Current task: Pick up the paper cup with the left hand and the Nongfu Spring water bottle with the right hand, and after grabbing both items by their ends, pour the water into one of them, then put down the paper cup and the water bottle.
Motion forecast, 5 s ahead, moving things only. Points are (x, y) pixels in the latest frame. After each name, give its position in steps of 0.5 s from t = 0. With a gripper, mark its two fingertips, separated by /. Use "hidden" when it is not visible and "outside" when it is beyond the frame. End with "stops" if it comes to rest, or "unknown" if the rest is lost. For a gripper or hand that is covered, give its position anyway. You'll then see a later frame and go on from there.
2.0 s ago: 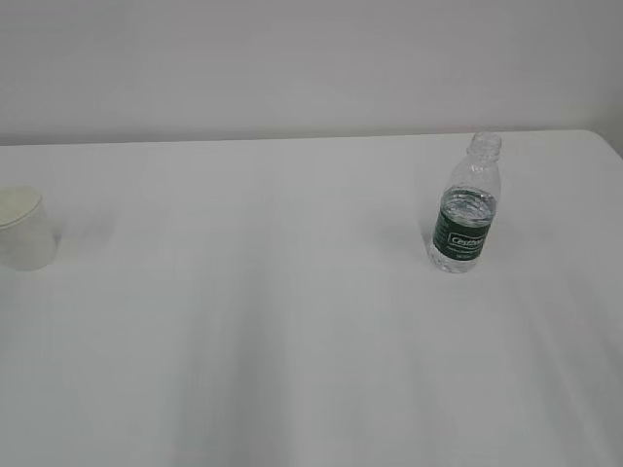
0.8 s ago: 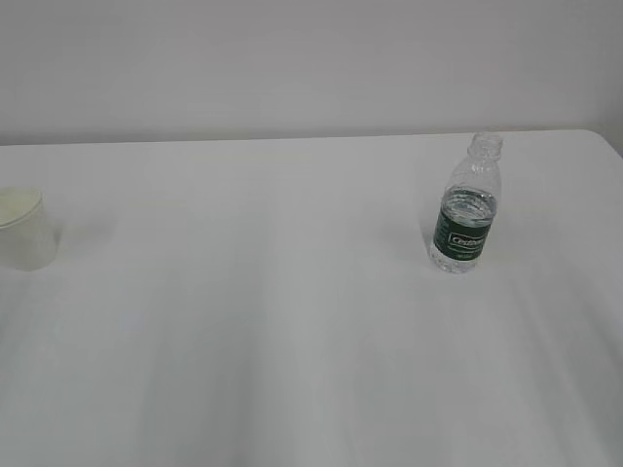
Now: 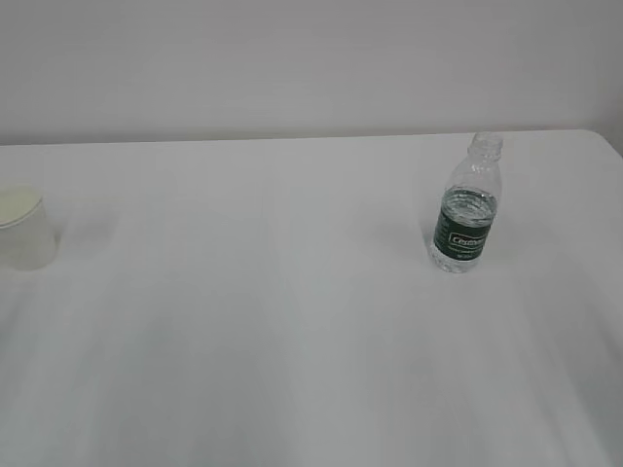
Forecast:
robot's left gripper: outside outside outside outside outside/(27, 304) outside/(34, 313) outside/(34, 313) outside/(33, 313) outside/(30, 311) stops
robot's right gripper: outside (605, 214)/outside (547, 224)/(596, 224) (517, 258)/(560, 258) (510, 260)/(565, 253) (500, 261)/(554, 251) (469, 267)/(517, 258) (453, 249)/(498, 240) (445, 233)/(488, 225) (435, 218)/(476, 209) (434, 223)/(474, 215)

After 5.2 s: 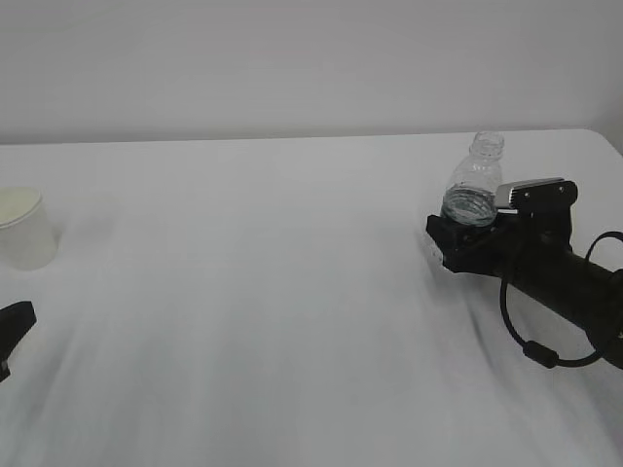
clear water bottle with green label: (467, 208) (467, 206) (472, 199) (492, 190) (510, 193) (529, 196) (538, 197) (541, 195) stops
robot's left gripper: outside/(26, 309) outside/(26, 309) outside/(20, 308) outside/(17, 306) outside outside/(19, 253) outside/(43, 240) (2, 258)/(52, 248) (5, 258)/(54, 247) (14, 240)/(61, 229) (17, 234)/(60, 223)
robot's right gripper: (435, 223)/(471, 216) (435, 225)/(463, 219) (436, 216)/(464, 208) (460, 211)/(492, 201) (479, 232)/(514, 220) (480, 225)/(515, 212) (485, 222)/(521, 209) (490, 220)/(528, 206) stops

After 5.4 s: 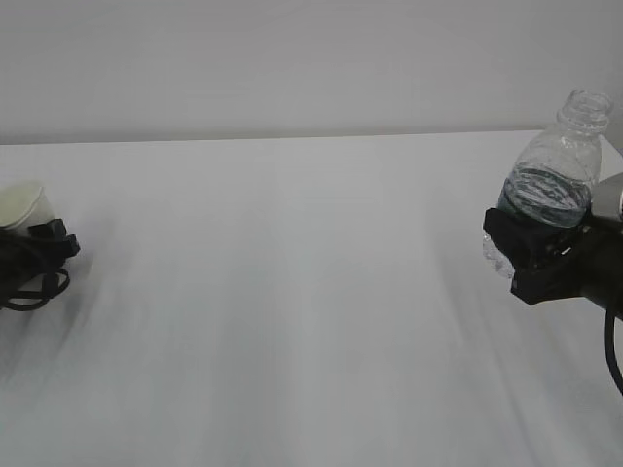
white paper cup: (27, 222) (85, 207) (161, 219) (253, 262) (294, 273) (336, 286) (375, 307) (380, 310) (388, 318) (397, 325) (402, 328)
clear water bottle with green label: (545, 193) (549, 191) (550, 191) (553, 194) (573, 193) (589, 195) (595, 206) (608, 214) (606, 220) (604, 225) (601, 227)
robot's left gripper: (26, 232)/(60, 224) (82, 212)/(112, 213) (169, 215)/(189, 225) (280, 276)/(298, 298) (314, 293)/(332, 318) (352, 292)/(367, 325) (386, 309)/(402, 347) (388, 310)/(403, 348) (404, 326)/(419, 368) (405, 327)/(420, 370) (410, 328)/(425, 371)
robot's right gripper: (492, 219)/(529, 205) (497, 217)/(535, 204) (498, 216)/(536, 203) (497, 227)/(535, 214) (518, 230)/(559, 214) (532, 227)/(574, 212) (543, 250)/(585, 234) (558, 259)/(602, 240) (578, 259)/outside (563, 263)/(605, 236) (559, 271)/(598, 239)

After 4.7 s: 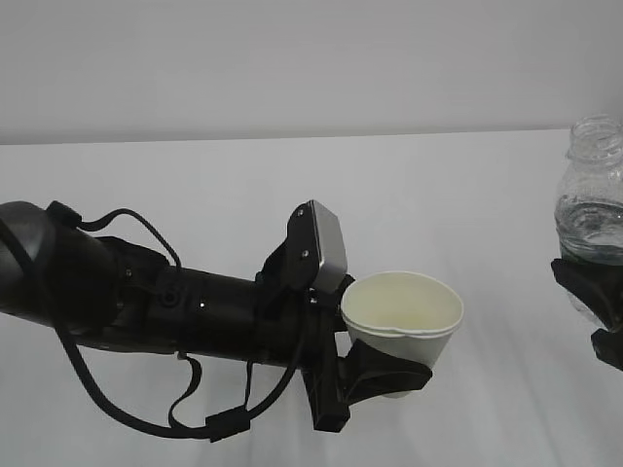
white paper cup: (400, 329) (404, 326) (409, 324) (416, 331) (434, 349) (439, 354) (442, 357) (443, 357) (445, 356) (454, 369) (458, 375)
clear water bottle with green label: (604, 228) (598, 227) (593, 227) (590, 235) (590, 247) (589, 255) (586, 262) (585, 266) (583, 268) stops
robot's left gripper: (408, 330)/(423, 373) (414, 320)/(429, 363) (418, 325)/(431, 369) (426, 333)/(439, 378) (441, 349)/(455, 398) (450, 358)/(463, 409) (450, 358)/(463, 409) (453, 357)/(466, 409) (454, 358)/(468, 409) (465, 373)/(479, 426) (467, 376)/(481, 430)
robot's right gripper: (559, 270)/(599, 239) (554, 265)/(593, 233) (550, 268)/(584, 226) (558, 276)/(588, 231) (565, 283)/(590, 235) (567, 284)/(588, 234) (569, 285)/(586, 233) (571, 286)/(584, 233) (570, 284)/(581, 231) (567, 280)/(578, 227) (569, 276)/(578, 223)

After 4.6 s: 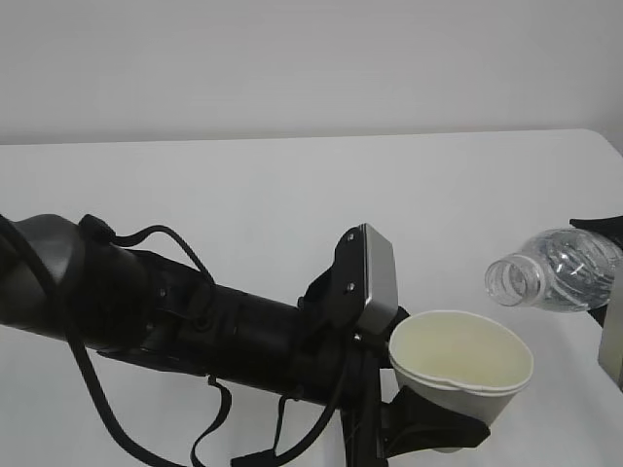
clear water bottle with green label: (581, 266) (580, 264) (579, 264) (575, 258) (572, 250) (571, 247) stops
robot's right gripper: (567, 280)/(577, 227) (569, 274)/(578, 221) (571, 271)/(576, 219) (565, 263)/(570, 211) (562, 251)/(570, 198) (562, 245)/(569, 193) (563, 239)/(570, 186) stops

